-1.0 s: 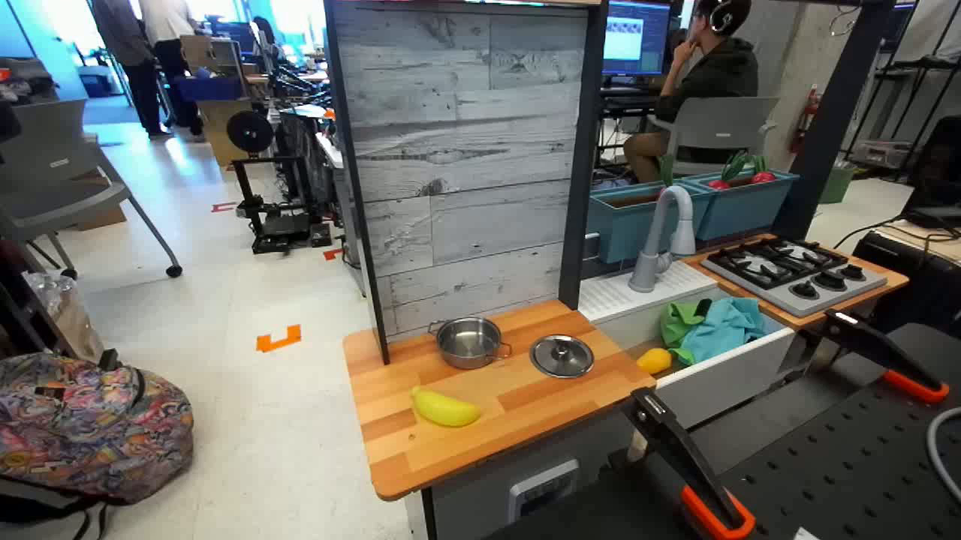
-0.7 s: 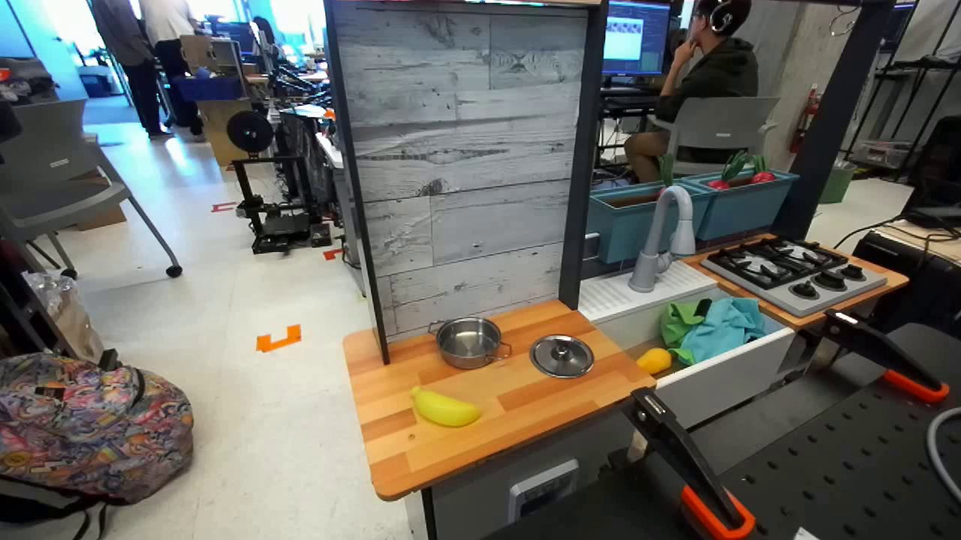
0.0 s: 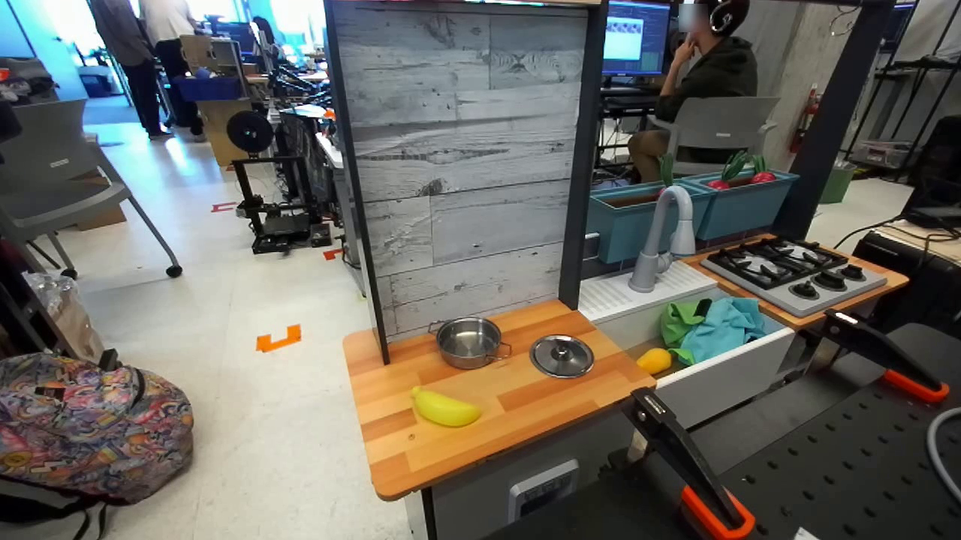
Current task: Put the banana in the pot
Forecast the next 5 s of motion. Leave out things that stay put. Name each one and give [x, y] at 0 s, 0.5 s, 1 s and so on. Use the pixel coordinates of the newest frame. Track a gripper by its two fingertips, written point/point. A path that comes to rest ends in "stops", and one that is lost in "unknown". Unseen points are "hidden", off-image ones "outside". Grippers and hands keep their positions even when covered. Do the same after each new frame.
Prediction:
yellow toy banana: [444, 408] [444, 408] [444, 408] [444, 408] [444, 408] [444, 408] [444, 408] [444, 408] [444, 408] [446, 406] [453, 390]
gripper: outside [768, 31]/[735, 9] [614, 173]/[571, 175] [521, 254]/[475, 268] [506, 306]/[466, 332] [505, 308]/[465, 335] [499, 321]/[456, 349] [483, 353]/[434, 387] [473, 375]/[425, 412] [454, 397]/[431, 417] [445, 394]/[432, 405]

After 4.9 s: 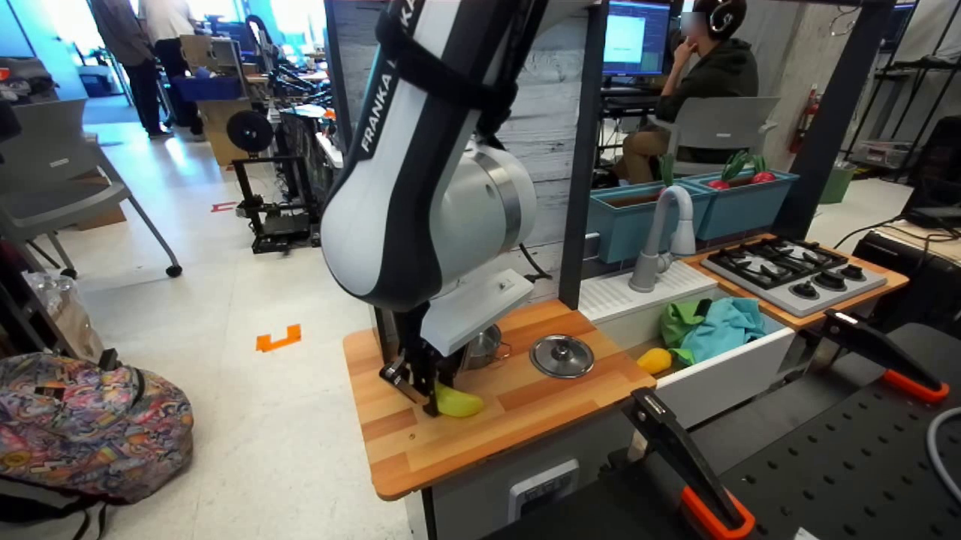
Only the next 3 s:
yellow toy banana: [451, 401] [458, 360] [468, 331] [471, 324] [469, 329] [464, 342] [464, 341]
gripper: [448, 398]/[434, 410] [442, 357]/[428, 367] [470, 325]/[456, 331] [474, 314]/[460, 320] [467, 328]/[453, 334] [473, 331]/[440, 344] [461, 327]/[411, 347]

